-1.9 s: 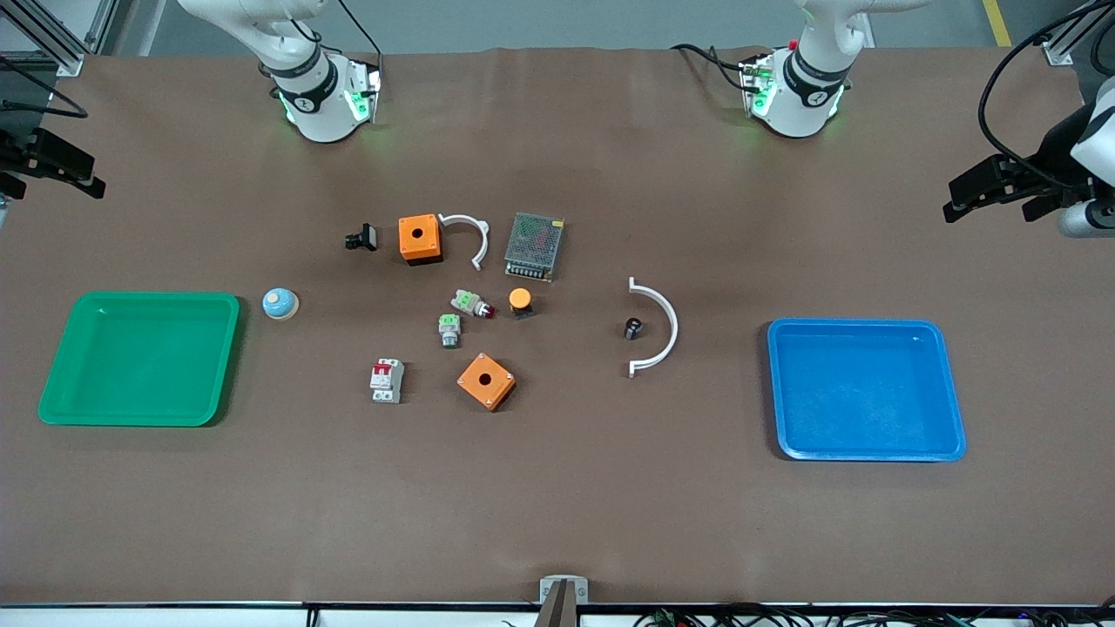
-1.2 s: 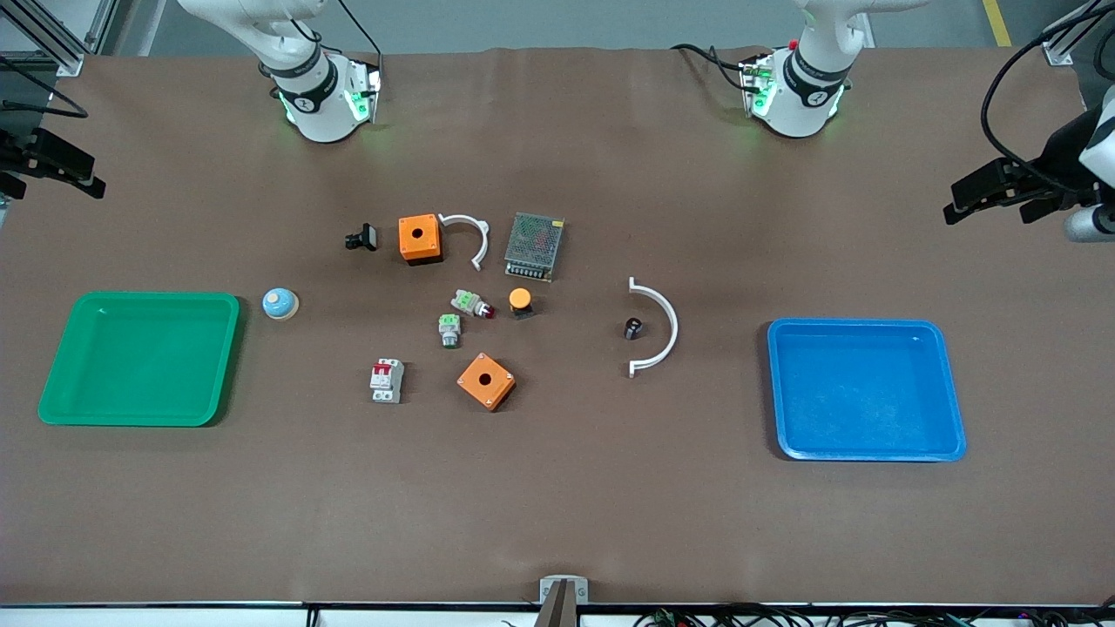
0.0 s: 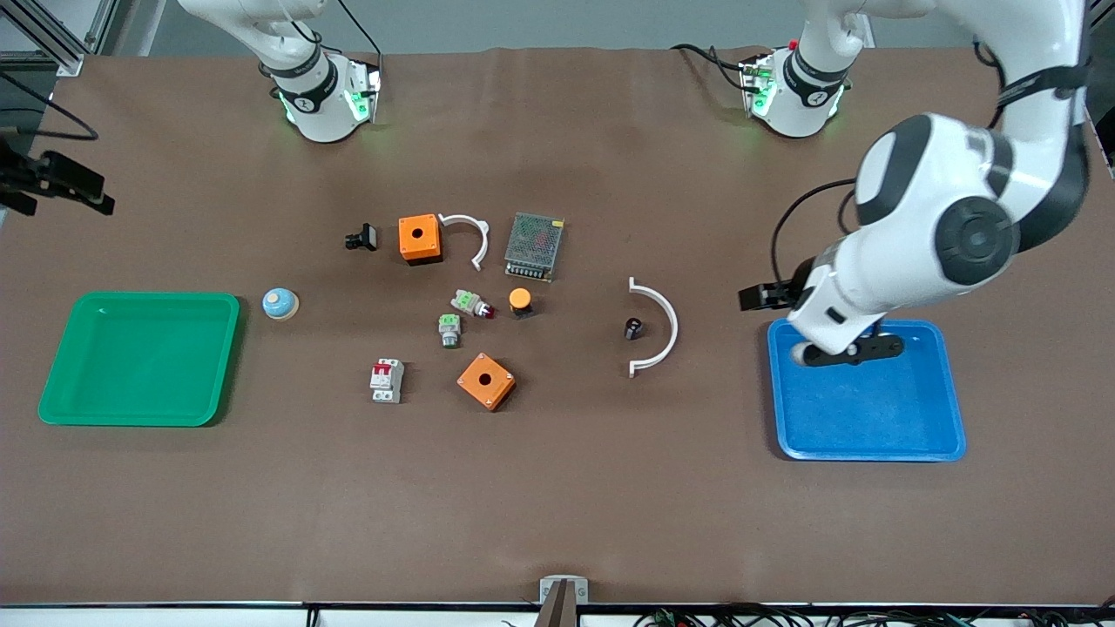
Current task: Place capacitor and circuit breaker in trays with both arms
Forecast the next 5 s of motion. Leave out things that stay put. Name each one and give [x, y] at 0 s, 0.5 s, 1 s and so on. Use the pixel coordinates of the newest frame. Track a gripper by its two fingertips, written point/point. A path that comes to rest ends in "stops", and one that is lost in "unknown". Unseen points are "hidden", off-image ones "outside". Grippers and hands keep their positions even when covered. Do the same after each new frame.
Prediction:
white and red circuit breaker: [387, 380] [387, 380] [387, 380] [387, 380] [387, 380] [387, 380] [387, 380] [376, 383] [297, 390] [179, 372] [138, 356]
small black capacitor: [632, 327] [632, 327] [632, 327] hidden hidden hidden hidden hidden [706, 362] [773, 374] [833, 382]
robot's left gripper: [746, 305]/[803, 298] [682, 338]/[733, 323] [640, 343]/[686, 327] [620, 342]/[664, 326] [611, 338]/[653, 325] [616, 334]/[649, 324] [622, 330]/[638, 325] [623, 332]/[639, 328] [668, 357]/[685, 352] [774, 379]/[791, 374] [851, 381]/[869, 378]
robot's right gripper: [38, 210]/[109, 209] [87, 281]/[151, 280] [167, 329]/[223, 330] [235, 353]/[287, 358] [319, 369]/[369, 372] [349, 383]/[396, 386] [361, 383]/[405, 385] [373, 383]/[397, 384] [302, 388]/[322, 390] [168, 371]/[189, 372] [120, 347]/[140, 348]

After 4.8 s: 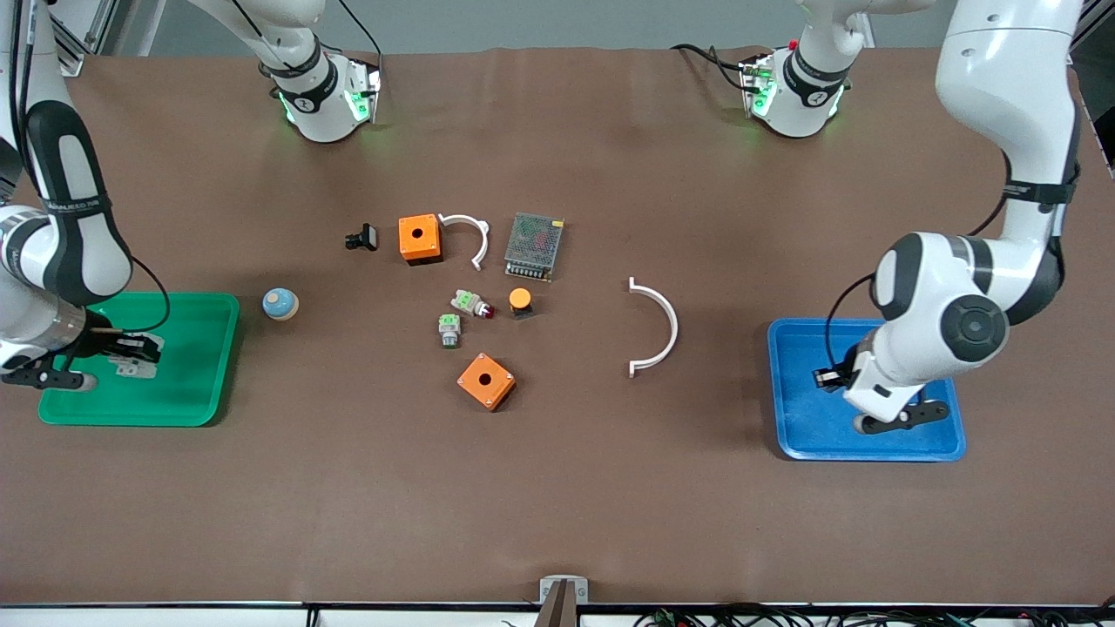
small black capacitor: [826, 380] [841, 384] [856, 388] [865, 391] stops
robot's left gripper: [825, 383]/[843, 379] [857, 387]/[875, 384] [857, 391]/[874, 389] [860, 395]/[877, 393] [856, 398]/[884, 393] [862, 380]/[915, 373] [830, 353]/[886, 349] [891, 307]/[953, 304] [971, 242]/[1044, 237] [991, 232]/[1066, 229] [992, 233]/[1066, 230]
robot's right gripper: [134, 356]/[154, 357] [123, 348]/[144, 349] [136, 350]/[156, 351] [127, 354]/[157, 355] [96, 356]/[143, 354] [107, 356]/[159, 358] [131, 325]/[189, 324] [85, 302]/[149, 303] [62, 305]/[130, 306] [53, 271]/[122, 271] [45, 226]/[115, 226]

